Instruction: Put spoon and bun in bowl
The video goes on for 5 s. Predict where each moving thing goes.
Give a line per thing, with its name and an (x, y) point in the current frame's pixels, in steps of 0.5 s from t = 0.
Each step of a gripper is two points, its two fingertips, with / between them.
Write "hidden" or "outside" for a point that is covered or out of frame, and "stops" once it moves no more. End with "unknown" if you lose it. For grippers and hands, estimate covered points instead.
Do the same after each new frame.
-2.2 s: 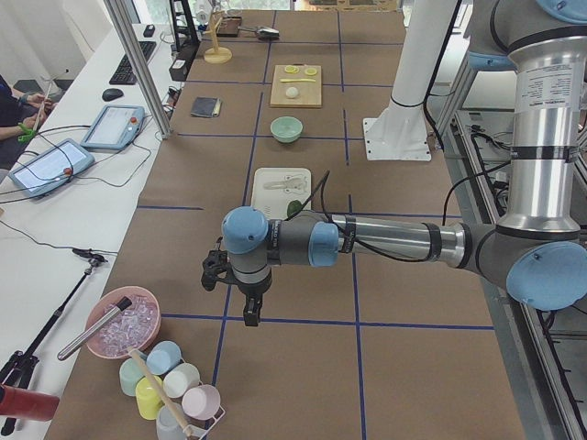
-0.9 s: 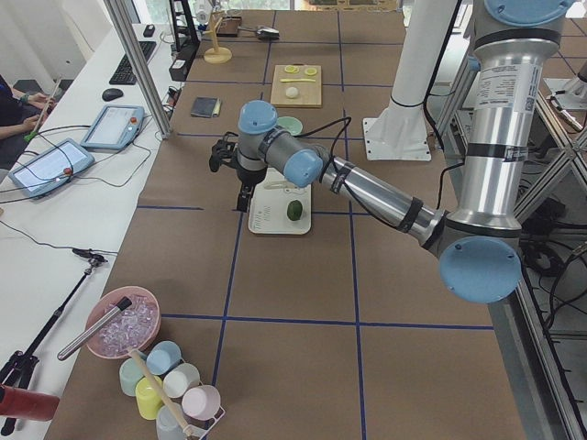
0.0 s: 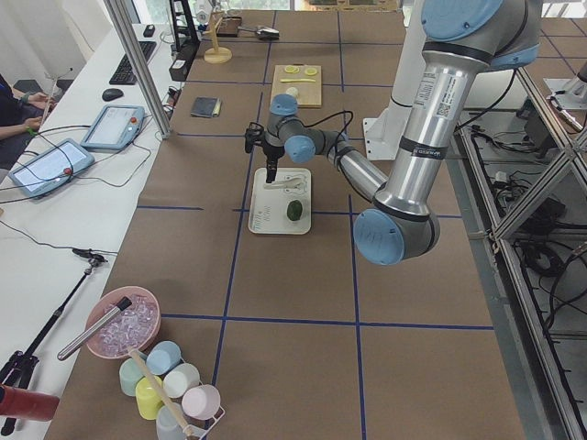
white spoon: (284, 183) (284, 183) (284, 183) (284, 183) (284, 183) (283, 177) (282, 169) (280, 161) (273, 134) (275, 130) (278, 130)
robot's left gripper: (268, 182)/(269, 163) (273, 188)/(274, 171) (273, 192)/(274, 177) (274, 191)/(274, 179) (275, 190)/(275, 181) (278, 189)/(277, 183) (282, 181)/(282, 178) (274, 166)/(274, 163) (267, 139)/(267, 136) (267, 130)/(266, 127) (274, 130)/(273, 126)
robot's right gripper: outside outside outside outside outside outside outside (285, 11)/(287, 6) (285, 44)/(288, 38) (287, 65)/(290, 58) (291, 75)/(293, 68)

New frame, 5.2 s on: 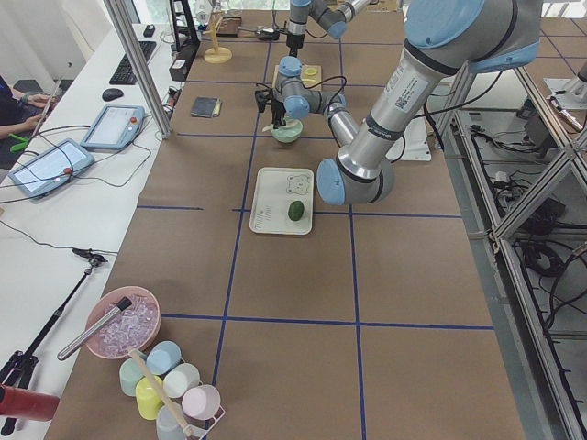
white round bun: hidden hidden hidden hidden (291, 86) (287, 95) (282, 108) (283, 118) (287, 125) stops
robot's left gripper: (275, 129)/(274, 125) (276, 129)/(271, 113) (271, 125)/(267, 107) (261, 130)/(259, 113) (241, 145)/(243, 128) (213, 174)/(223, 157) (198, 207)/(216, 193) (195, 225)/(215, 210) (195, 239)/(216, 223) (199, 264)/(220, 244) (225, 295)/(240, 266)
robot's right gripper: (291, 77)/(293, 70) (293, 86)/(295, 78) (291, 95)/(293, 86) (291, 96)/(292, 90) (292, 92)/(292, 90) (289, 91)/(289, 90) (284, 108)/(284, 107) (280, 120)/(280, 119) (280, 122)/(281, 114) (279, 103)/(281, 92) (269, 57)/(269, 47)

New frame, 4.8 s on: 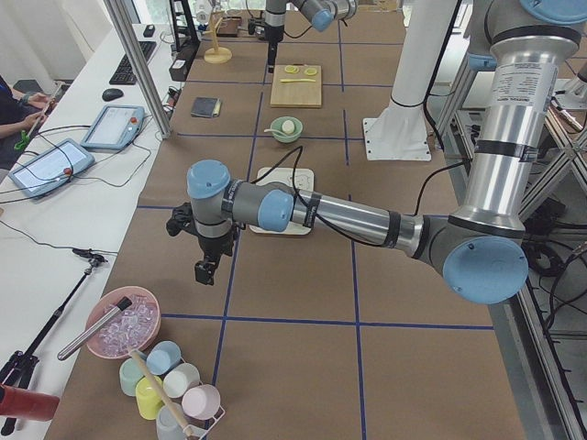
robot's left gripper: (210, 281)/(228, 256) (243, 311)/(254, 280) (248, 315)/(259, 284) (249, 317)/(260, 285) (251, 319)/(261, 288) (251, 319)/(261, 287) (252, 319)/(261, 287) stops
robot's right gripper: (273, 76)/(274, 66) (268, 34)/(267, 25) (275, 10)/(273, 2) (287, 4)/outside (291, 5)/outside (288, 4)/outside stops

